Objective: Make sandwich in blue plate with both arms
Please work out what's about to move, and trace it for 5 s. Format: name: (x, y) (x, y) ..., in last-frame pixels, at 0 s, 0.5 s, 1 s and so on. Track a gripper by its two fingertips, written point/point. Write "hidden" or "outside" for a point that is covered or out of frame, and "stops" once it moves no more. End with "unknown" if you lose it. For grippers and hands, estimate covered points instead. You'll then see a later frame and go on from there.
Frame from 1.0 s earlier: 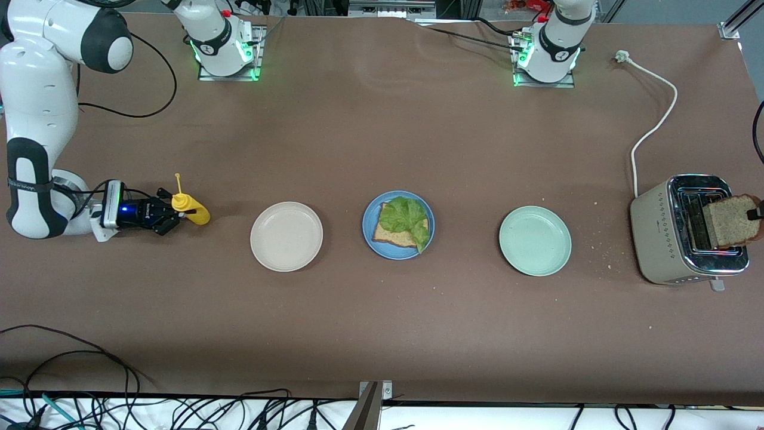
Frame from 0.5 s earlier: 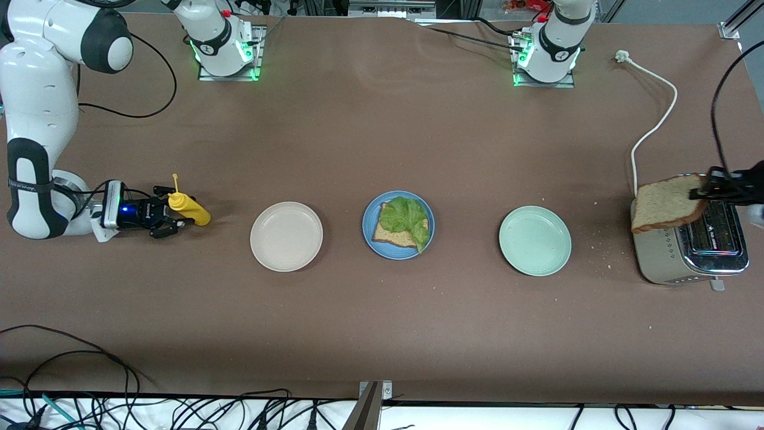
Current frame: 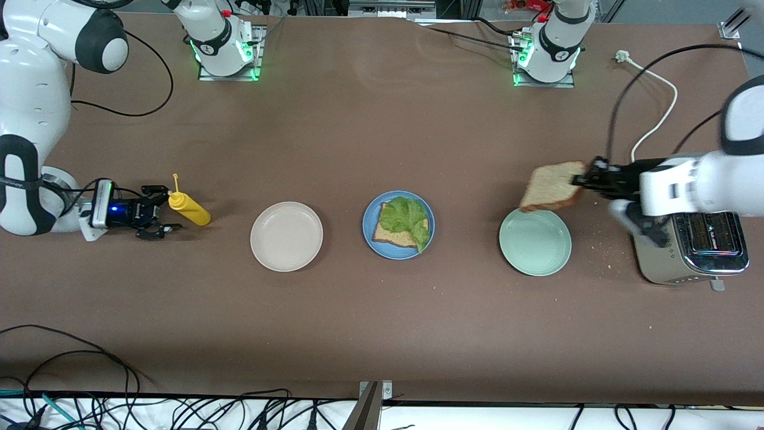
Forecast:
slice of brown bread: (554, 186) (446, 192) (403, 206) (400, 211) stops
robot's left gripper: (579, 181)/(582, 183) (460, 190)/(461, 192) (415, 204)/(417, 206) (415, 211)/(418, 214) (426, 219)/(440, 230) (459, 223)/(481, 240) (522, 202)/(557, 223) (589, 183)/(634, 199) (614, 157)/(662, 168) (609, 150)/(656, 161) (608, 147)/(655, 158)
robot's right gripper: (182, 223)/(184, 197) (160, 222)/(163, 194) (131, 231)/(130, 196) (106, 216)/(105, 177) (94, 188)/(104, 153) (76, 152)/(115, 131) (86, 169)/(133, 158) (92, 188)/(138, 184) (71, 192)/(118, 190) (59, 185)/(108, 185) (55, 177)/(103, 180)

